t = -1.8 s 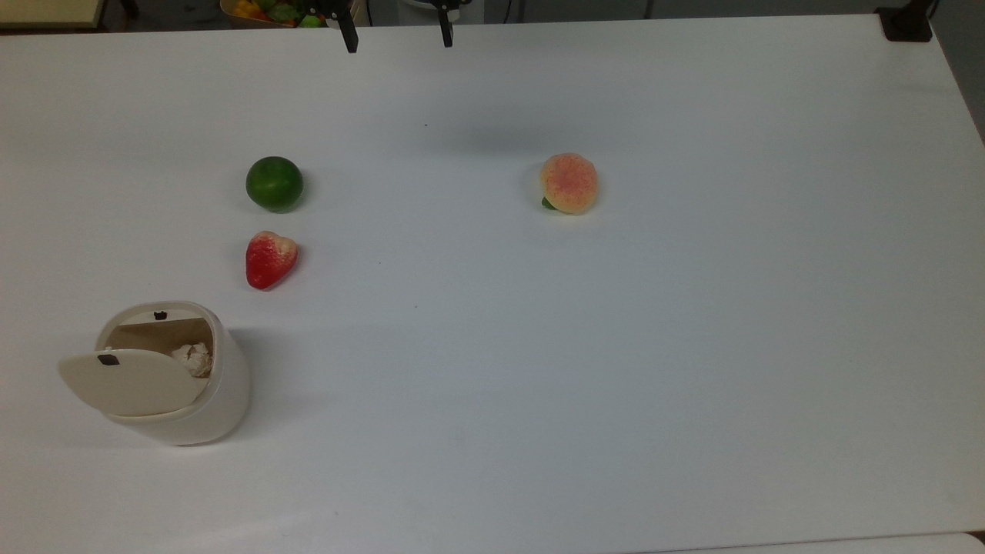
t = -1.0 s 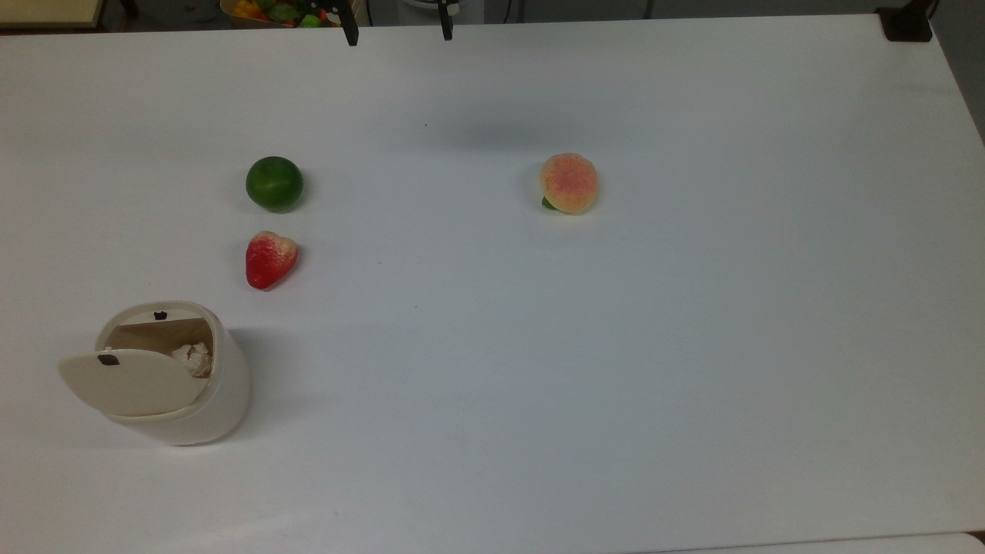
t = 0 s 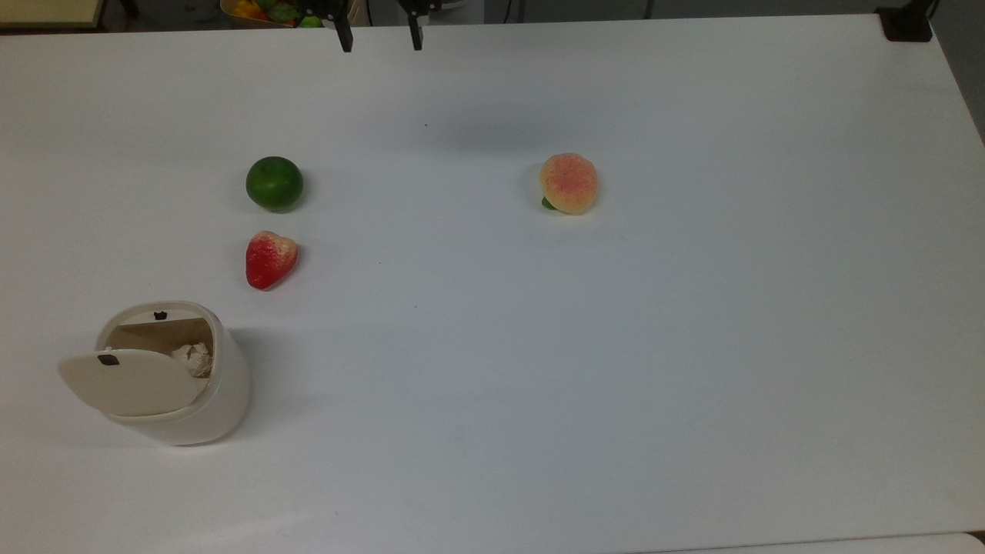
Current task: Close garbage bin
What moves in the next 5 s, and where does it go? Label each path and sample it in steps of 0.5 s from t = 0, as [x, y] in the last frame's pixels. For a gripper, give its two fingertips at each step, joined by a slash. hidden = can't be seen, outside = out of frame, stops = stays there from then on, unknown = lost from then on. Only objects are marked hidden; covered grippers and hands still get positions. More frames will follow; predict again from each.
gripper: [351, 50]/[415, 49] [371, 55]/[384, 55] [371, 62]/[375, 62] [316, 113]/[319, 114] [208, 191]/[210, 191] [142, 282]/[145, 283] [113, 332]/[115, 333] [111, 364]/[113, 364] [99, 362]/[101, 363] [100, 346]/[101, 347] [134, 326]/[135, 326]

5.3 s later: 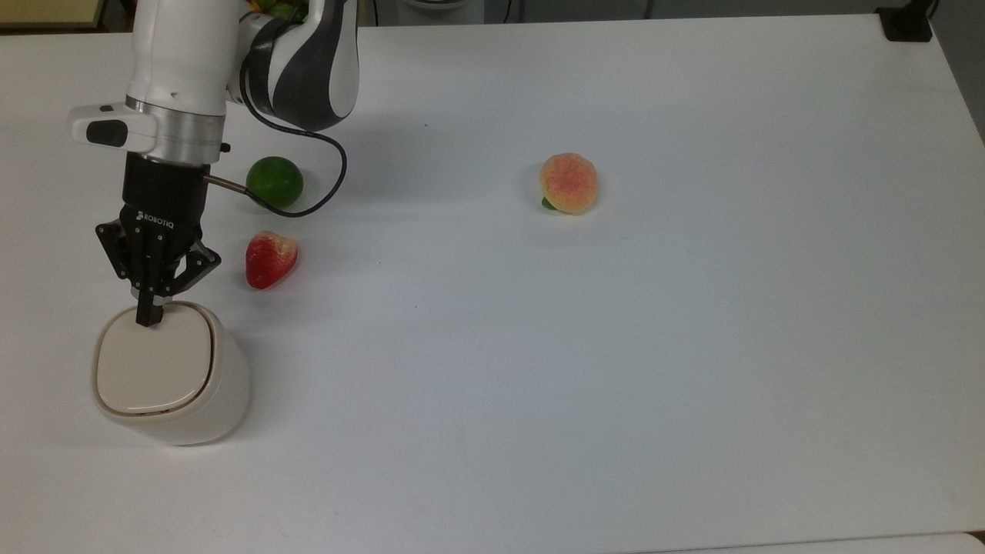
gripper: [145, 323]/[147, 324] [148, 322]/[149, 323] [148, 322]/[150, 323] [149, 323]/[150, 323] [149, 323]/[151, 323] [149, 323]/[151, 324] [134, 317]/[136, 318] [118, 308]/[120, 308] [142, 241]/[154, 245] [168, 104]/[240, 119] outside

